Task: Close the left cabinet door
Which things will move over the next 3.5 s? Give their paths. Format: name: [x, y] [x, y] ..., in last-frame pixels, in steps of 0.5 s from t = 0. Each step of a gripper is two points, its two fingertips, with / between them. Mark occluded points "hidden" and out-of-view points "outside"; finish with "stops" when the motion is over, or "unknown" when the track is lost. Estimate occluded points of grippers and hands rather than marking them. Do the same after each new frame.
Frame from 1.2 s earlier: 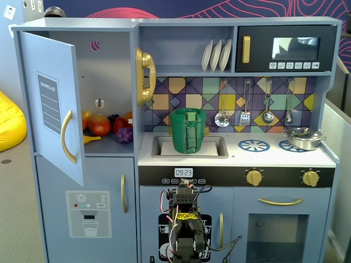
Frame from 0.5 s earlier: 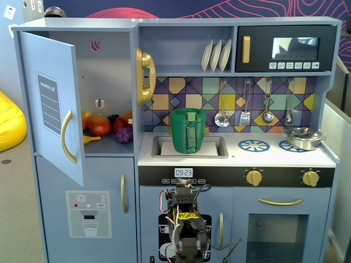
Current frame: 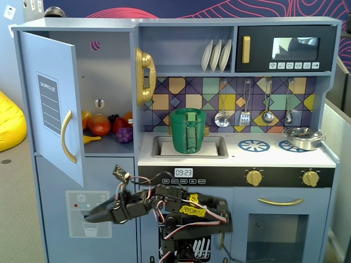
blue cabinet door with shopping list: [53, 103] [60, 100] [68, 98] [74, 95] [78, 93] stops
black robot gripper: [86, 216]/[84, 220] [81, 192]/[79, 196] [77, 167]/[73, 173] [79, 151]/[74, 156] [104, 168]/[101, 171] [132, 179]/[131, 182] [163, 186]/[162, 189] [188, 191]/[188, 195]

